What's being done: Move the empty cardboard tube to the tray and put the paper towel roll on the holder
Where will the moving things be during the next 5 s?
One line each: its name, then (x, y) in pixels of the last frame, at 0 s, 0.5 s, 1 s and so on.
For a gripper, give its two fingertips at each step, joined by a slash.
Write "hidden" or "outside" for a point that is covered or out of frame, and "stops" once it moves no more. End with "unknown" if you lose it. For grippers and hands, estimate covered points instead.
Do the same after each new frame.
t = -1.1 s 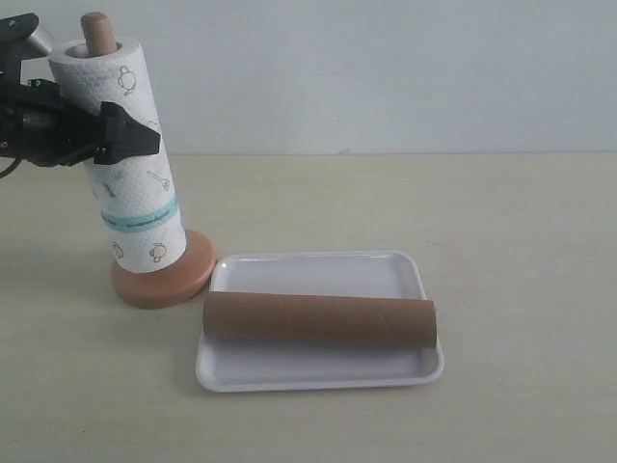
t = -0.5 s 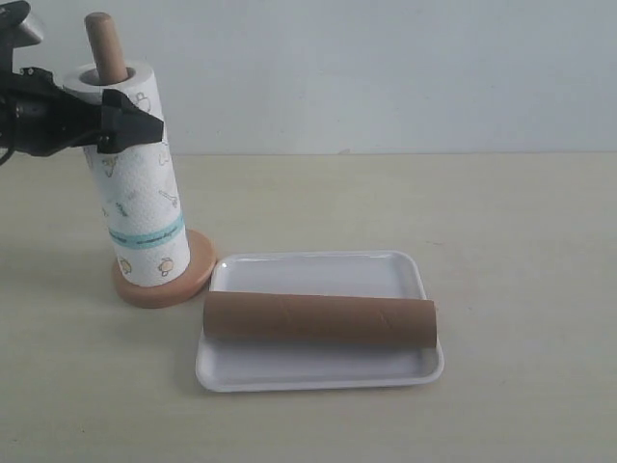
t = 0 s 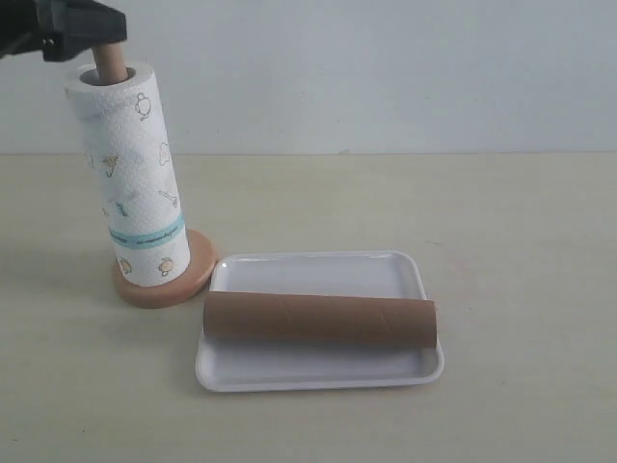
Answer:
robot's left gripper: (45, 27)/(122, 22) outside outside outside outside outside outside outside outside outside outside

